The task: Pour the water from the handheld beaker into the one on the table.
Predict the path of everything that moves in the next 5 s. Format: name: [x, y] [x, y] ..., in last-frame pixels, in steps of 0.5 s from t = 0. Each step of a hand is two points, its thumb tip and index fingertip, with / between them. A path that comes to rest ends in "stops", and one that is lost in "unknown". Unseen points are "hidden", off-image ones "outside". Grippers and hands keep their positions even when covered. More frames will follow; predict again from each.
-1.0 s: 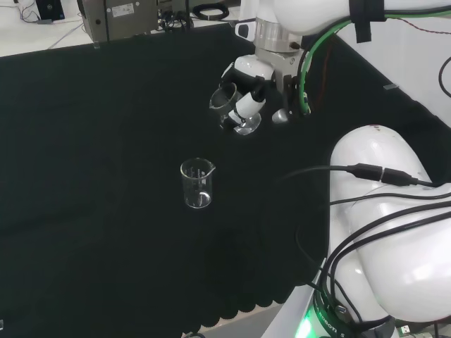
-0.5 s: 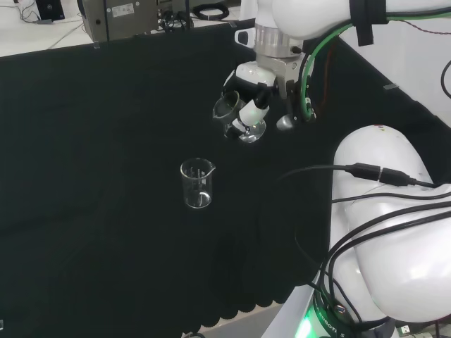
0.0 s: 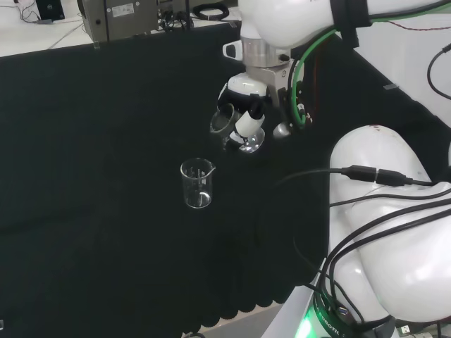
clear glass beaker: [237, 129] [234, 137] [231, 143] [229, 146] [225, 149] stops
white and black robot hand: [228, 146]/[227, 116] [227, 154]/[223, 126] [226, 160]/[221, 133] [224, 164]/[219, 137] [222, 167]/[217, 141] stops

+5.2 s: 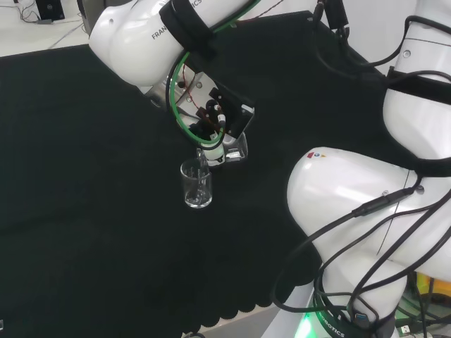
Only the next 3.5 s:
clear glass beaker: [222, 149] [220, 148] [220, 147] [221, 146] [221, 146] [222, 144] [225, 141] [238, 127]
white and black robot hand: [218, 168]/[214, 143] [215, 167]/[211, 143] [215, 167]/[210, 142] [216, 166]/[211, 141] [216, 165]/[211, 141] [216, 163]/[212, 139] [218, 156]/[216, 132] [227, 144]/[228, 117]

